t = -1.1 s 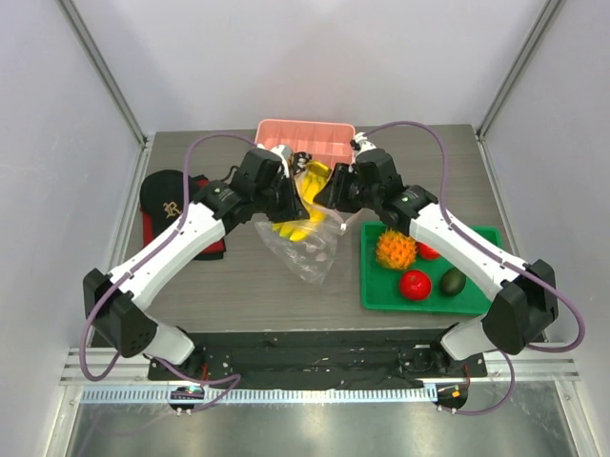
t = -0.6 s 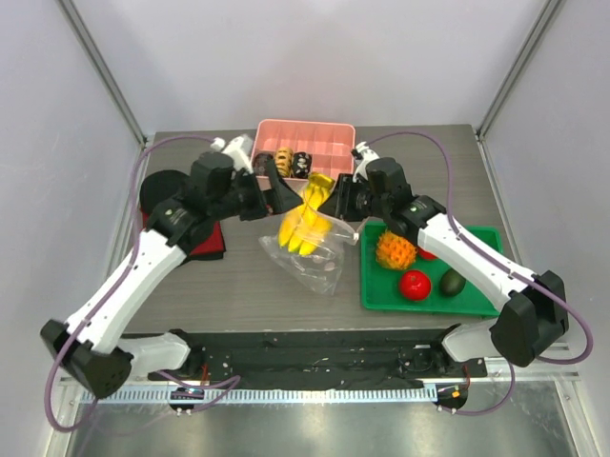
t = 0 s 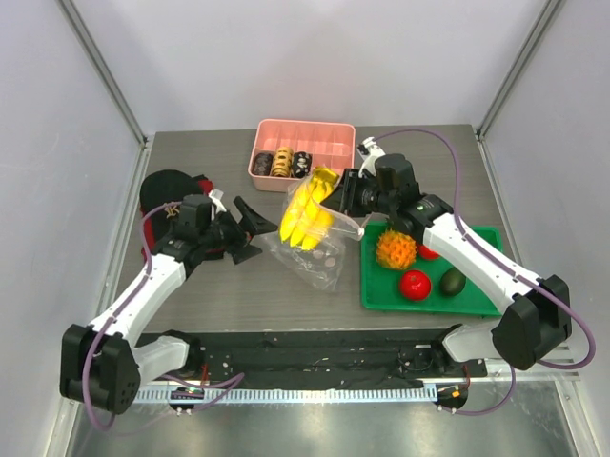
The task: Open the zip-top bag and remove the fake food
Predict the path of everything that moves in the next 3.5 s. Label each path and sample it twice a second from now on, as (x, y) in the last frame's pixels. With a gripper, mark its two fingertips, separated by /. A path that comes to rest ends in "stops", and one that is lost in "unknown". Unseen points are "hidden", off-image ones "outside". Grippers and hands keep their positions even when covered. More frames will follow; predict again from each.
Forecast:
yellow banana bunch: (309, 210) (314, 204) (335, 196) (376, 205) (441, 232) (455, 268) (451, 269) (449, 264)
clear zip-top bag: (312, 236) (305, 235) (296, 239) (295, 248) stops
dark green avocado: (453, 281) (453, 281) (453, 281) (453, 281) (453, 282) (453, 285) (467, 296) (467, 296)
robot's left gripper: (262, 249)/(277, 227) (264, 226)/(264, 226) (241, 235)/(241, 235) (241, 234)/(245, 233) (227, 221)/(259, 213) (261, 222)/(293, 226) (253, 228)/(285, 235) (260, 229)/(290, 235)
robot's right gripper: (323, 205)/(332, 205) (325, 201)/(334, 201) (355, 187)/(366, 188) (388, 193)/(401, 194) (467, 232)/(479, 239) (474, 263)/(485, 271) (464, 261)/(485, 274) (420, 227)/(457, 241)

